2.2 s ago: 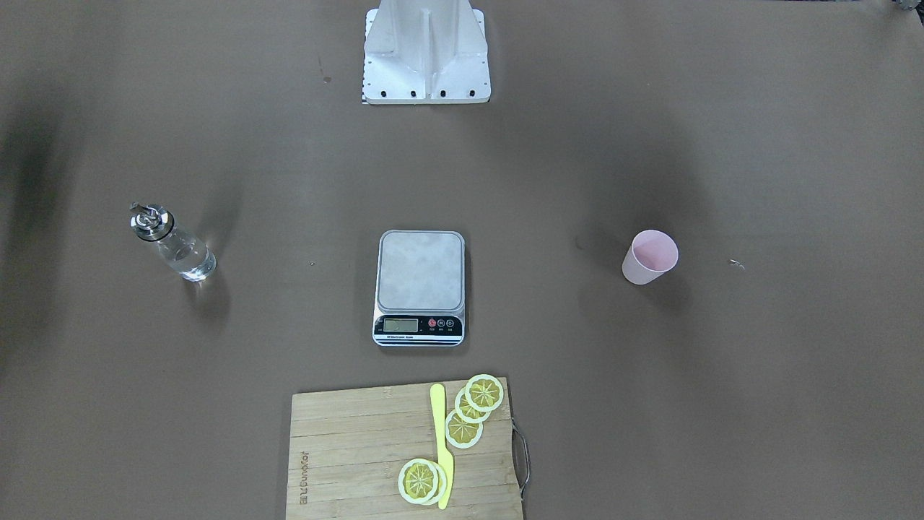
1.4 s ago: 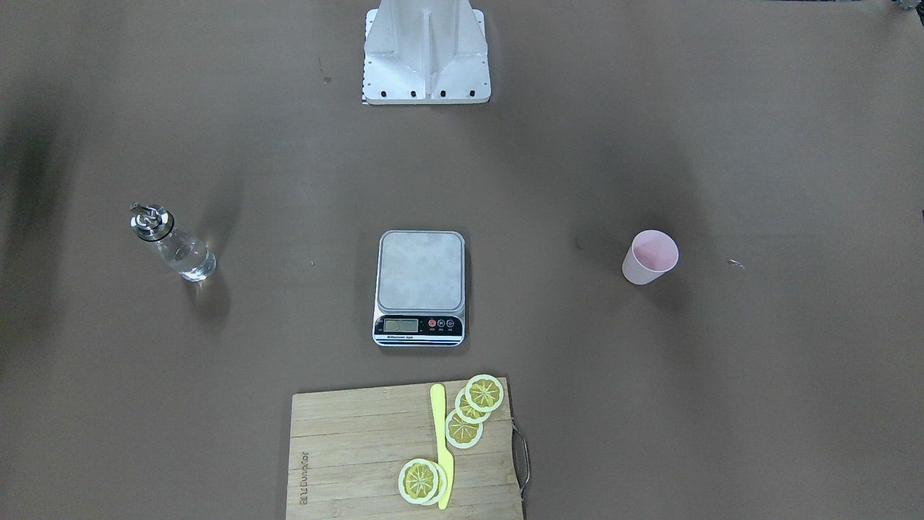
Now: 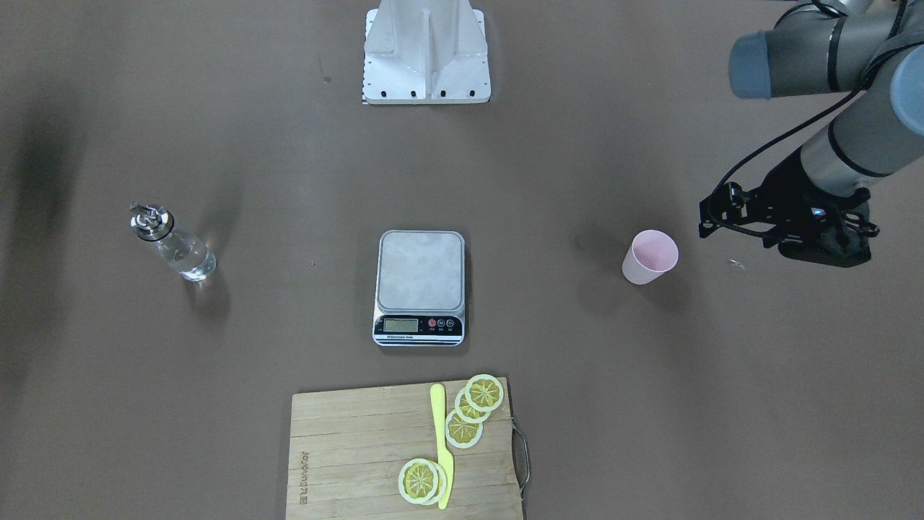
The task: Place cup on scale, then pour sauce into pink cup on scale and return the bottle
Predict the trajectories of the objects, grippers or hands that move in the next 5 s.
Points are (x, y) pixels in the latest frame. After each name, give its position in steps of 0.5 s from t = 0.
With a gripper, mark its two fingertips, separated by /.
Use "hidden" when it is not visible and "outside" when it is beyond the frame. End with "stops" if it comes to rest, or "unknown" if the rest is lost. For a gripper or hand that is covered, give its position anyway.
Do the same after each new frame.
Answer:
pink cup: (650, 256) (650, 256) (650, 256) (650, 256) (649, 255) (648, 255) (646, 254) (619, 251) (562, 243) (503, 236) (439, 233)
robot's left gripper: (762, 242)/(704, 232) (745, 264)/(689, 253) (724, 266)/(672, 254) (709, 266)/(666, 254) (692, 261)/(657, 251) (685, 260)/(657, 251) (673, 257)/(665, 255) (647, 250)/(646, 250) (584, 238)/(583, 238) (507, 217)/(505, 217) (454, 212)/(453, 213)

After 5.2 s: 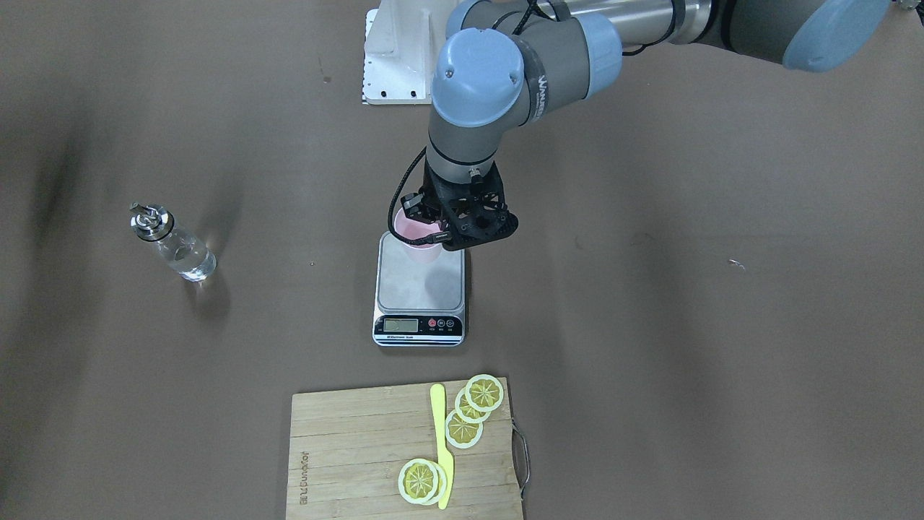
pink cup: (417, 233) (415, 251) (412, 251) stops
robot's left gripper: (448, 221)/(447, 221) (442, 240)/(441, 240) (436, 239)/(434, 240) (434, 238)/(429, 239) (478, 231)/(425, 236) (578, 228)/(519, 226) (695, 243)/(631, 233) (715, 246)/(651, 236) stops
robot's right gripper: outside outside outside outside outside outside (0, 185)/outside outside (12, 171)/outside (94, 179)/(37, 220) (113, 174)/(57, 215)

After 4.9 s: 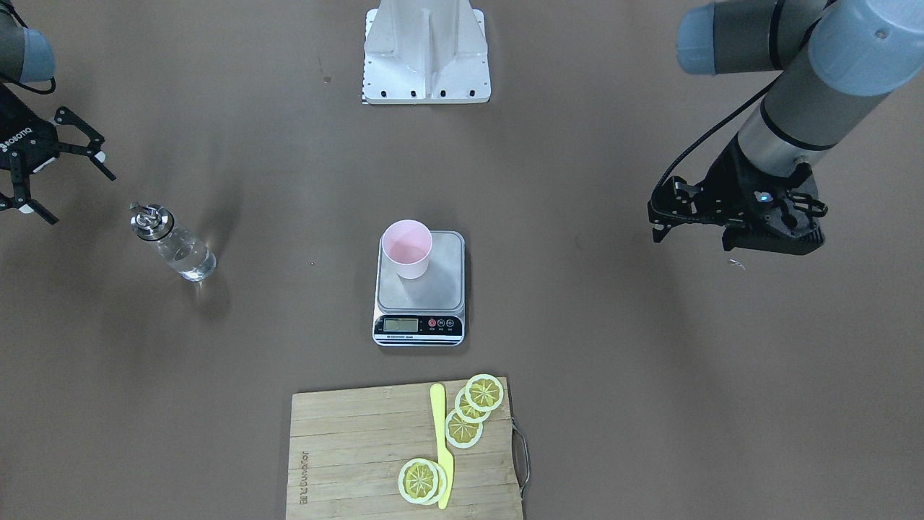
robot's right gripper: (112, 179)/(55, 219) (127, 151)/(74, 192) (142, 158)/(88, 195) (139, 165)/(84, 199) (151, 172)/(98, 205) (168, 175)/(116, 207) (186, 188)/(138, 221) (187, 193)/(140, 226) (186, 195)/(138, 228) (188, 201)/(140, 234) (197, 216)/(149, 248)

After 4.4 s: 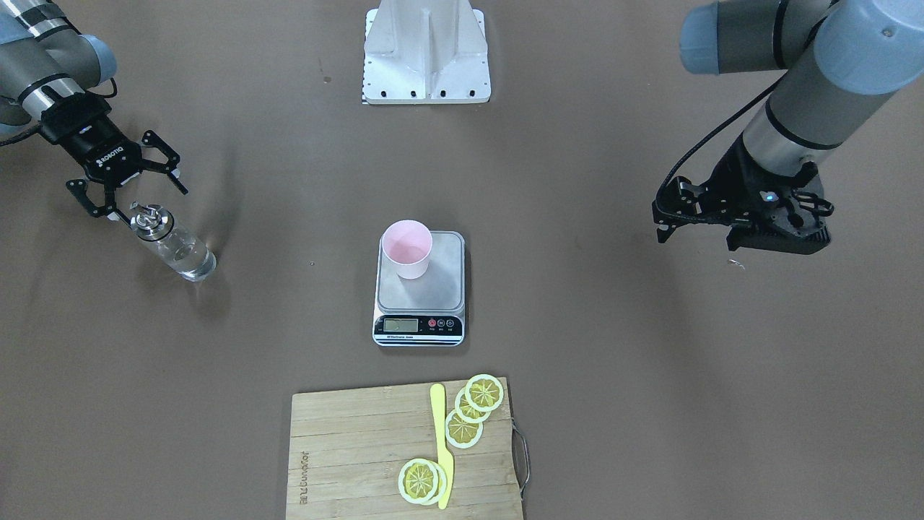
robot's right gripper: (187, 198)/(139, 231) (194, 212)/(146, 244) (198, 220)/(150, 252) (202, 225)/(155, 257) (206, 229)/(159, 262) (210, 233)/(164, 266) (209, 242)/(162, 274) (214, 250)/(168, 282) (212, 250)/(168, 281) stops

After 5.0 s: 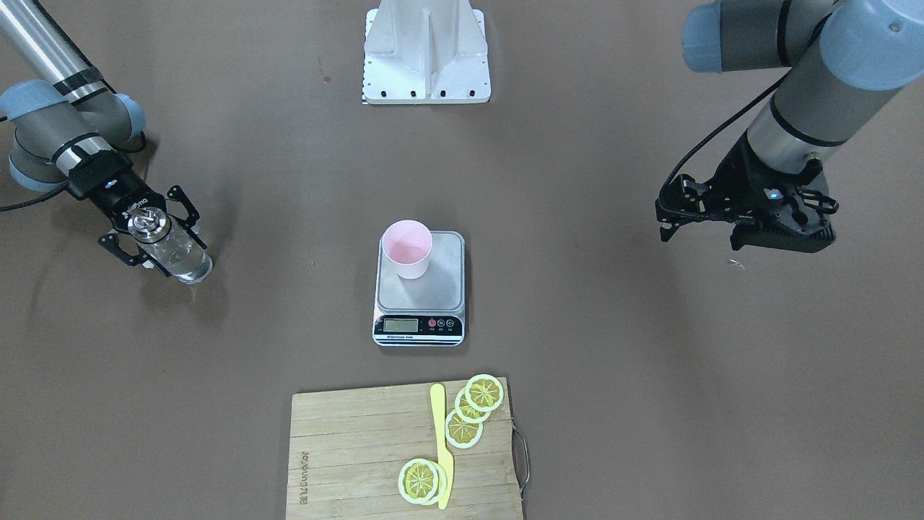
clear glass bottle with metal spout: (170, 246) (172, 244) (175, 242) (178, 240) (183, 233) (199, 231) (232, 234) (253, 234) (259, 232) (266, 228) (273, 224)
robot's left gripper: (730, 244)/(665, 235) (730, 242)/(665, 233) (729, 242)/(665, 233) (730, 242)/(665, 233) (730, 242)/(666, 233) (732, 242)/(667, 233) (739, 239)/(675, 229) (771, 242)/(707, 226) (812, 240)/(749, 219) (835, 240)/(774, 216) (860, 238)/(799, 212)
robot's right gripper: (206, 252)/(172, 277) (208, 251)/(175, 277) (211, 253)/(178, 278) (209, 249)/(171, 273) (211, 248)/(170, 270) (226, 239)/(182, 259) (252, 247)/(207, 264) (281, 251)/(237, 266) (275, 251)/(232, 262) (273, 238)/(233, 244) (275, 235)/(238, 239)

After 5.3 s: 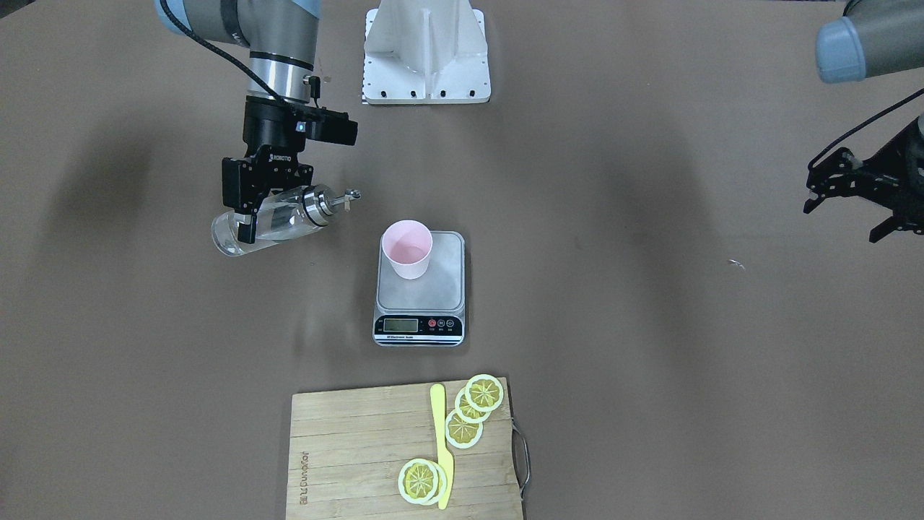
clear glass bottle with metal spout: (277, 221) (288, 229) (298, 237) (306, 242) (305, 242) (305, 242) (306, 243) (306, 244) (308, 242) (311, 235) (315, 228)
robot's right gripper: (280, 238)/(246, 241) (285, 253)/(256, 256) (294, 258)/(267, 260) (301, 262)/(277, 264) (296, 260)/(276, 261) (288, 257)/(272, 258) (293, 261)/(279, 261) (291, 261)/(279, 261) (289, 262)/(278, 261) (290, 260)/(278, 259) (297, 246)/(278, 245)

